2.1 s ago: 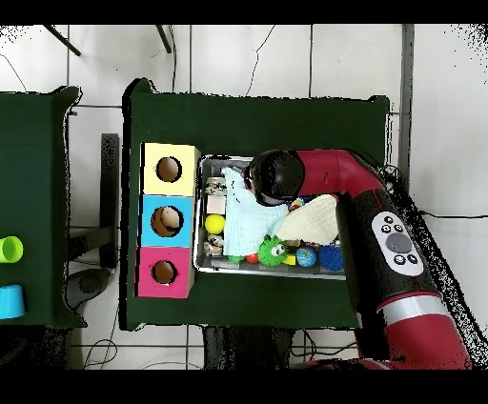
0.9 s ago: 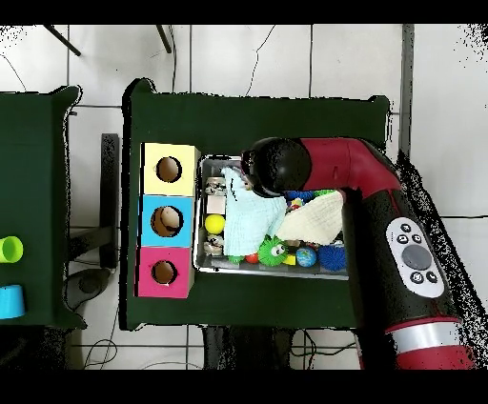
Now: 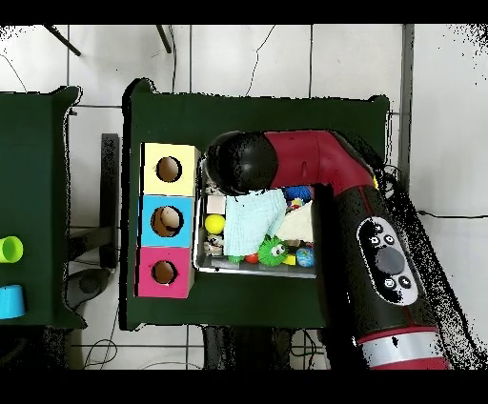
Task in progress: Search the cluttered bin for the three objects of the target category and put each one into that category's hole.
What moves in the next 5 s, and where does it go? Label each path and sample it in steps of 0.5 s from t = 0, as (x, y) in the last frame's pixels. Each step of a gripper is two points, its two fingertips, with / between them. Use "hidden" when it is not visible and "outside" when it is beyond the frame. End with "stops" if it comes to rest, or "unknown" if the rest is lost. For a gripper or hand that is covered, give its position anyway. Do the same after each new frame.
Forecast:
gripper: (237, 154)/(237, 154) (213, 153)/(213, 153) (198, 156)/(198, 156) (195, 176)/(195, 176) (193, 206)/(193, 206) (191, 226)/(191, 226) (187, 244)/(187, 244) (184, 263)/(184, 263) (163, 282)/(163, 282) (145, 290)/(145, 290) (148, 286)/(148, 286)

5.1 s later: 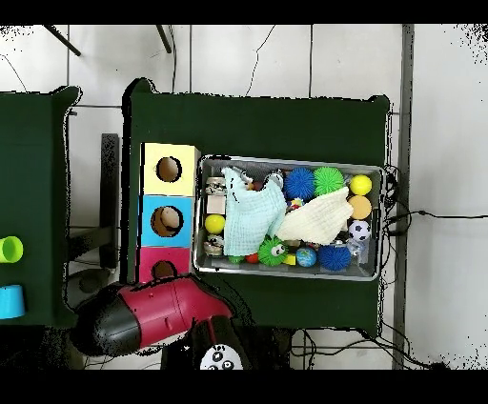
gripper: (148, 286)/(148, 286) (150, 287)/(150, 287) (150, 288)/(150, 288) (150, 291)/(154, 290) (146, 294)/(162, 289) (146, 293)/(163, 289) (154, 291)/(154, 291) (157, 293)/(157, 293) (159, 288)/(159, 288) (161, 286)/(161, 286) (161, 279)/(161, 279)

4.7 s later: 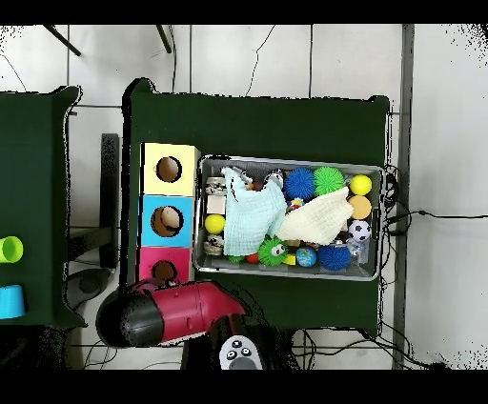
gripper: (161, 283)/(161, 283) (158, 276)/(167, 275) (155, 276)/(172, 273) (155, 275)/(172, 272) (158, 279)/(175, 276) (159, 291)/(176, 287) (154, 300)/(171, 296) (152, 298)/(169, 295) (152, 299)/(168, 295) (153, 303)/(169, 299) (158, 300)/(158, 300)

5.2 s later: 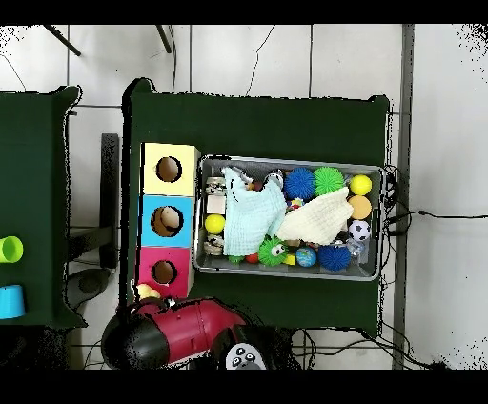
yellow plush duck keychain: (148, 293) (146, 289) (145, 279) (147, 272) (147, 273) (149, 272) (156, 269) (159, 268) (161, 268) stops
gripper: (158, 300)/(158, 300) (157, 297)/(157, 297) (154, 289)/(154, 289) (156, 278)/(156, 278) (158, 280)/(158, 280) (158, 280)/(158, 280) (167, 276)/(167, 276) (170, 276)/(170, 276) (170, 276)/(170, 276) (166, 276)/(172, 275) (160, 277)/(177, 274)

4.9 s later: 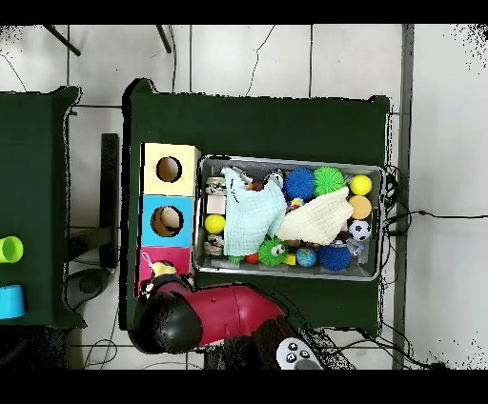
gripper: (160, 277)/(177, 274) (159, 277)/(176, 274) (157, 278)/(174, 274) (155, 278)/(172, 274) (162, 277)/(162, 277) (162, 277)/(162, 277) (164, 285)/(164, 285) (168, 286)/(168, 286) (169, 286)/(169, 286) (171, 287)/(171, 287) (177, 277)/(177, 277)

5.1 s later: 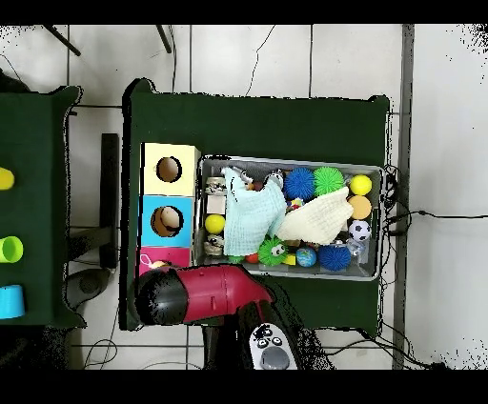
gripper: (179, 273)/(179, 273) (177, 253)/(177, 253) (177, 243)/(177, 243) (178, 243)/(178, 243) (178, 244)/(178, 244) (179, 242)/(179, 242) (179, 236)/(179, 236) (178, 235)/(178, 235) (179, 244)/(179, 244) (179, 261)/(179, 261) (174, 264)/(174, 264)

